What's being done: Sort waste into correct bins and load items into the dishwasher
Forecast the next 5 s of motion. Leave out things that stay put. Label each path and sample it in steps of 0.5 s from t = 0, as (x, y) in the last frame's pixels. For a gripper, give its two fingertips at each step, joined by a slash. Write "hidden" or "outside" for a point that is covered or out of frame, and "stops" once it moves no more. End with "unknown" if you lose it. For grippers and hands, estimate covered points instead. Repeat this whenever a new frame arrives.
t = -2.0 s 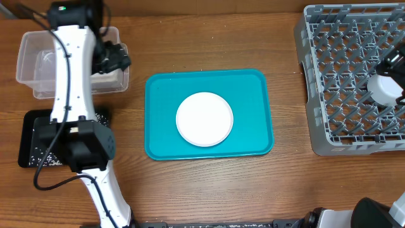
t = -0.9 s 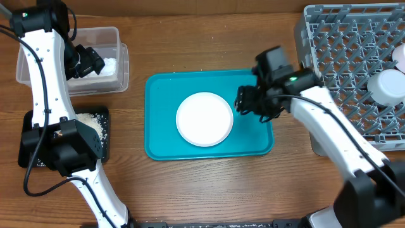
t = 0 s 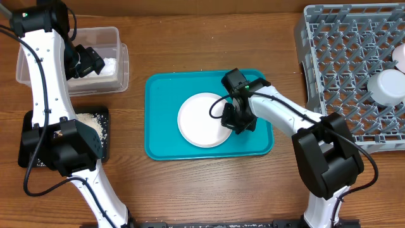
pale pink round plate: (206, 120) (252, 67) (359, 21) (334, 26) (326, 29) stops
robot's right gripper: (232, 129)/(233, 129) (294, 72)/(294, 72) (394, 34)/(394, 34) (357, 41)/(357, 41) (336, 42)/(346, 44) (329, 51)/(369, 70) (324, 138)/(363, 155) (320, 145)/(357, 160) (330, 146)/(367, 161) (297, 132)/(325, 134) (290, 129)/(315, 126)

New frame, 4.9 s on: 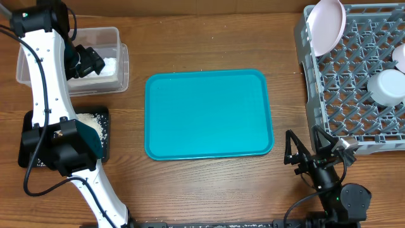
robot's left gripper: (70, 93)/(98, 74) (70, 93)/(98, 74) (70, 93)/(98, 74) (70, 93)/(98, 74) (70, 93)/(98, 74) (60, 82)/(94, 59) (60, 91)/(100, 71) (87, 126)/(124, 114) (126, 139)/(154, 137) (131, 135)/(159, 138) (124, 132)/(156, 137)
robot's right gripper: (288, 131)/(313, 126) (299, 126)/(328, 129) (298, 127)/(331, 128) stops

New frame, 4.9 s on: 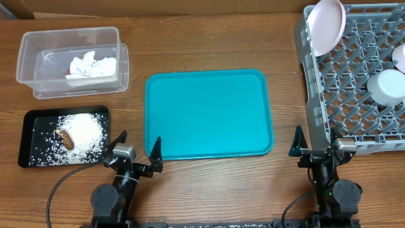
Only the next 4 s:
robot's left gripper: (126, 132)/(158, 137) (113, 133)/(147, 135) stops

